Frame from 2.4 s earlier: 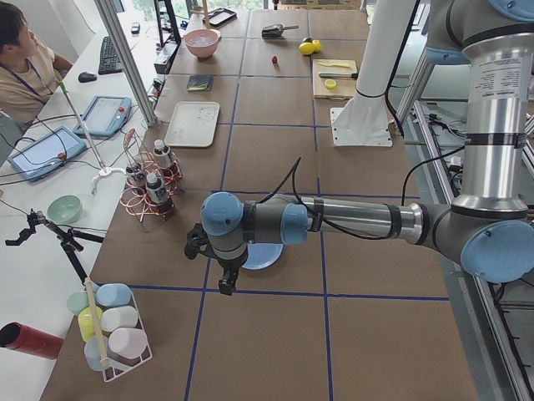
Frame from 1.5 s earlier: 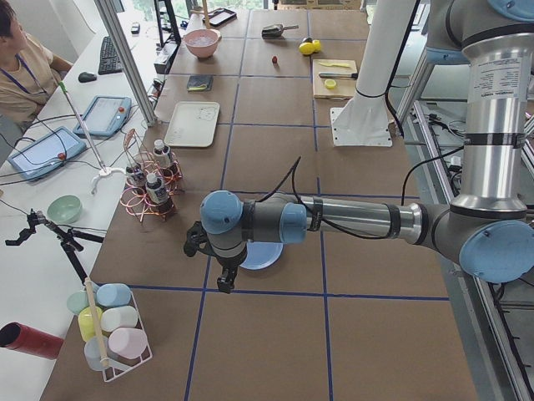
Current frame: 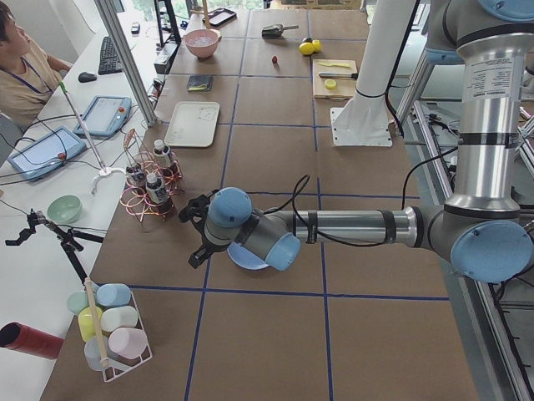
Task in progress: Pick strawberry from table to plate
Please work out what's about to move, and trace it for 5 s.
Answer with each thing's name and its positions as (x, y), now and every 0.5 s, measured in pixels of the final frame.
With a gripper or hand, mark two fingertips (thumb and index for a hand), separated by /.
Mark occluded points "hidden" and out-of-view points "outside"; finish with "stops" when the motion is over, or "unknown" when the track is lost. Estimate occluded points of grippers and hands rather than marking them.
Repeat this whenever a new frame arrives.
blue plate: (254, 249) (256, 241) (257, 238) (257, 238) (258, 238) (259, 238) (255, 195) (251, 151) (257, 126) (268, 124) (268, 123)
left gripper: (192, 267)/(197, 261) (216, 279)/(221, 270) (231, 282)/(236, 273) (242, 281)/(245, 271) (246, 281)/(249, 271) (246, 282)/(249, 272) (237, 226)/(240, 217) (228, 169)/(230, 162) (234, 136)/(236, 130) (243, 135)/(246, 130) (228, 148)/(230, 142)

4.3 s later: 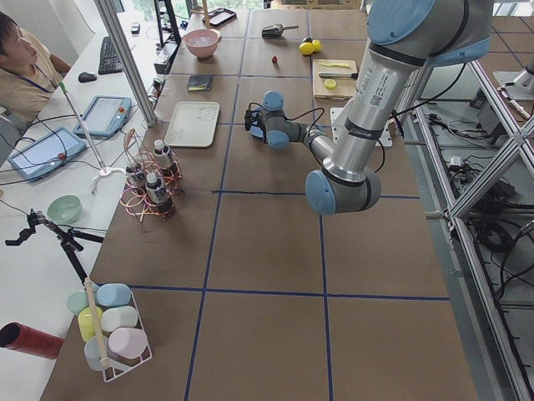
left gripper: (249, 131)/(251, 126) (233, 143)/(236, 138) (218, 156)/(220, 150) (203, 168)/(205, 161) (203, 222)/(205, 215) (203, 280)/(207, 273) (204, 297)/(208, 290) stops
right gripper: outside outside outside outside outside (259, 21)/(267, 23) (262, 33)/(268, 37) (265, 51)/(270, 57) (268, 55)/(272, 57) (271, 59)/(275, 58) (271, 69)/(274, 65)

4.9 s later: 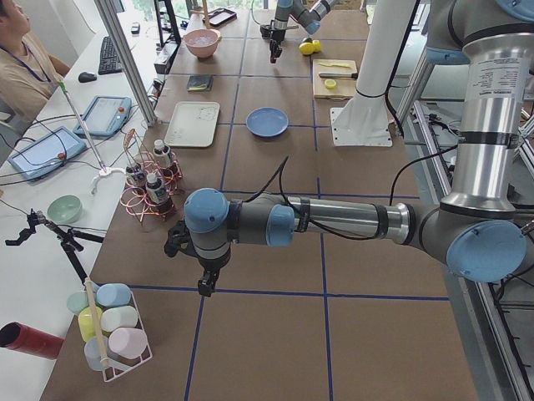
red strawberry: (275, 60) (265, 87) (260, 107) (264, 116) (266, 122) stops
left gripper: (204, 297)/(208, 289) (204, 295)/(208, 288) (205, 293)/(209, 287) (205, 293)/(209, 287) (205, 293)/(209, 287) (206, 294)/(210, 287) (209, 295)/(214, 288) (213, 297)/(217, 290) (217, 299)/(221, 291) (223, 300)/(227, 293) (228, 302)/(231, 294)
right gripper: (273, 63)/(276, 58) (264, 89)/(267, 85) (259, 109)/(262, 106) (263, 119)/(266, 115) (265, 125)/(268, 121) (264, 124)/(267, 120) outside outside outside outside outside

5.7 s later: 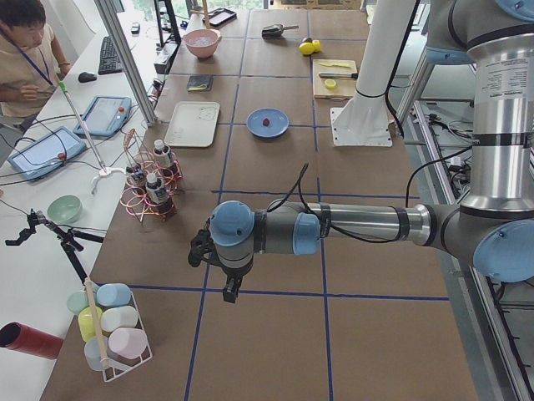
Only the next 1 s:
human hand on the left: (35, 87)/(38, 94) (48, 87)/(52, 94) (60, 88)/(65, 94)
human hand on the right: (63, 74)/(68, 72) (60, 55)/(61, 52) (57, 36)/(53, 33)

